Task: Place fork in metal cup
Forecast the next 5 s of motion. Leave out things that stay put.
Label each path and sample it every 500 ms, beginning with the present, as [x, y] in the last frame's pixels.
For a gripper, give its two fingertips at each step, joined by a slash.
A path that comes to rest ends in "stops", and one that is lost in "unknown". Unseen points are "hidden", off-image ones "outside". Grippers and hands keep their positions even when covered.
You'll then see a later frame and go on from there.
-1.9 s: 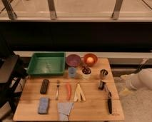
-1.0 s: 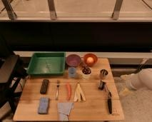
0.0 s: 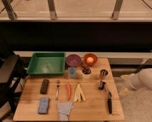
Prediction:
robot's right gripper: [121, 93]/[122, 77] [120, 93]/[122, 77] [114, 95]/[115, 79] [107, 99]/[108, 82] [101, 99]/[102, 82] [96, 99]/[96, 82] [96, 99]/[96, 82] [88, 101]/[88, 83] [80, 100]/[81, 83] [71, 98]/[71, 82] [64, 98]/[64, 81]

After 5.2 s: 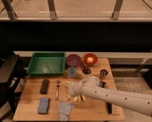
robot's right gripper: [64, 98]/[63, 81] [64, 98]/[63, 82] [58, 98]/[57, 82] [56, 97]/[55, 81] [54, 97]/[55, 81] [53, 97]/[55, 81] [52, 96]/[55, 81] [52, 96]/[55, 81] [51, 95]/[55, 80] [52, 93]/[56, 78] [52, 91]/[56, 77]

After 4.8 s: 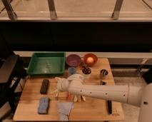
robot's right gripper: [52, 92]/[57, 77] [52, 91]/[57, 77] [52, 92]/[57, 78] [54, 92]/[59, 79] [55, 92]/[61, 79] [56, 89]/[59, 83] [57, 86]/[58, 85] [55, 87]/[56, 85] [52, 91]/[56, 81] [53, 94]/[59, 79] [53, 94]/[60, 80]

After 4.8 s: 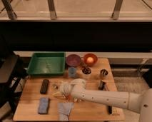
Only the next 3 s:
metal fork: [59, 91] [59, 91] [59, 91] [59, 91] [59, 92] [58, 95] [58, 94]
robot's right gripper: [53, 94]/[59, 79] [54, 94]/[61, 80] [55, 94]/[62, 80] [56, 92]/[61, 82] [58, 89]/[59, 87] stops

